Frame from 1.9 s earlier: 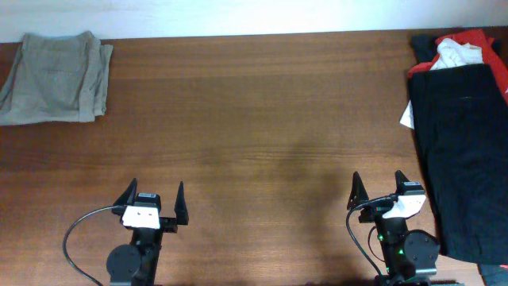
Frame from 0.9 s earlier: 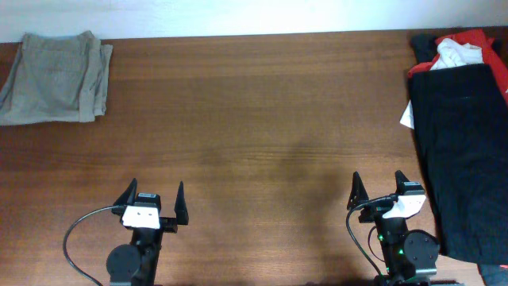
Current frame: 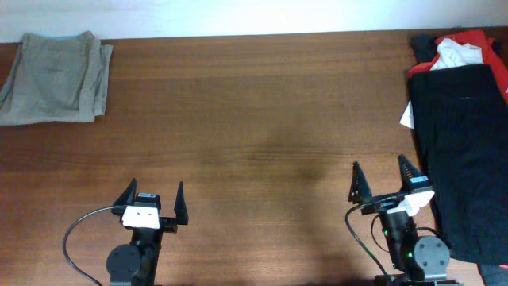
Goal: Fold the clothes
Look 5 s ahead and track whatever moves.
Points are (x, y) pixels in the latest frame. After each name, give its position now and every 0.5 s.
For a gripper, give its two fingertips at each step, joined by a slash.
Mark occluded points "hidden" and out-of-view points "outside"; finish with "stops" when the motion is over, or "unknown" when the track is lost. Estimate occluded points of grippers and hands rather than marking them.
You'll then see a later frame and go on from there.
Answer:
black shorts: (468, 163) (468, 163) (468, 163) (468, 163) (468, 163) (468, 163) (403, 145) (330, 136) (279, 147) (258, 152) (265, 138)
robot's right gripper: (357, 163)/(400, 155) (383, 81)/(426, 78) (399, 93)/(435, 84) (410, 95)/(441, 89) (416, 94)/(418, 94) (422, 91)/(422, 91) (387, 48)/(387, 48) (223, 91)/(223, 91) (168, 140)/(192, 125) (340, 128)/(374, 139) (348, 123)/(348, 123)

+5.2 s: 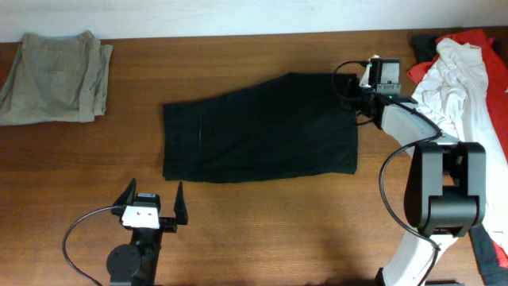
black shorts: (268, 132) (268, 131) (268, 131) (268, 131) (269, 131) (270, 131) (205, 132) (192, 113) (162, 101) (167, 113) (172, 116)
robot's left gripper: (132, 180)/(176, 182) (132, 180)/(176, 182) (111, 167)/(163, 168) (147, 74)/(188, 79) (151, 137)/(178, 122) (180, 141)/(187, 137) (98, 132)/(99, 131) (125, 83)/(125, 83) (100, 75)/(100, 75) (110, 127)/(110, 126) (118, 95)/(119, 95)
robot's right gripper: (348, 90)/(349, 90) (387, 72)/(415, 90) (391, 73)/(419, 91) stops

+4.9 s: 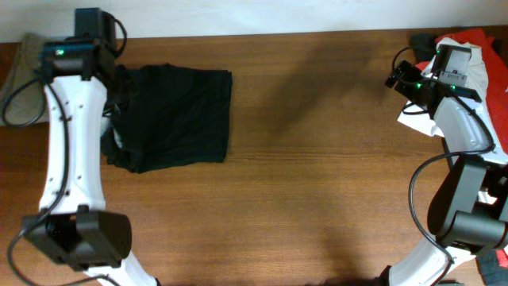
black shorts: (167, 116) (192, 115) (216, 114) (222, 114) (224, 114) (225, 114) (228, 116) (233, 122) (248, 126) (159, 71) (100, 55)
robot's left gripper: (109, 101)/(109, 101) (173, 85)/(173, 85) (222, 106)/(223, 106) (206, 79)/(228, 80) (263, 95)/(267, 95) (222, 104)/(237, 104) (267, 153)/(267, 153) (166, 108)/(197, 98) (211, 128)/(214, 127) (131, 55)/(131, 55) (68, 36)/(68, 36)

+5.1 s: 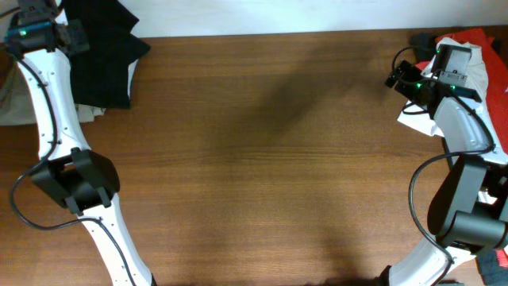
black shorts: (92, 52) (71, 50) (58, 69) stops
robot's left gripper: (62, 37)/(62, 37) (35, 35)/(35, 35) (14, 65)/(37, 57) (86, 112)/(86, 112) (118, 73)/(150, 59) (118, 73)/(150, 58) (118, 73)/(150, 59) (118, 73)/(150, 59) (118, 73)/(150, 59) (118, 73)/(150, 59) (158, 100)/(192, 93)
robot's right gripper: (392, 71)/(420, 90) (392, 71)/(420, 90) (392, 71)/(420, 90) (392, 71)/(420, 90) (379, 82)/(405, 101) (387, 122)/(422, 141) (350, 151)/(388, 147) (357, 172)/(397, 169) stops

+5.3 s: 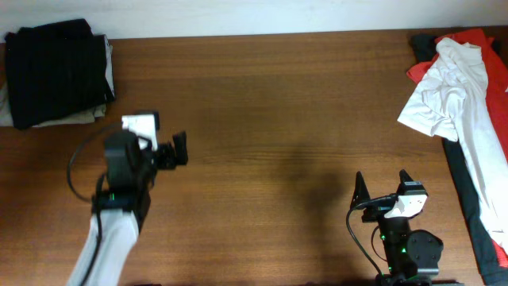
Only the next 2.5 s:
robot's left gripper: (143, 133)/(181, 130) (142, 172)/(183, 174) (134, 181)/(176, 181) stops

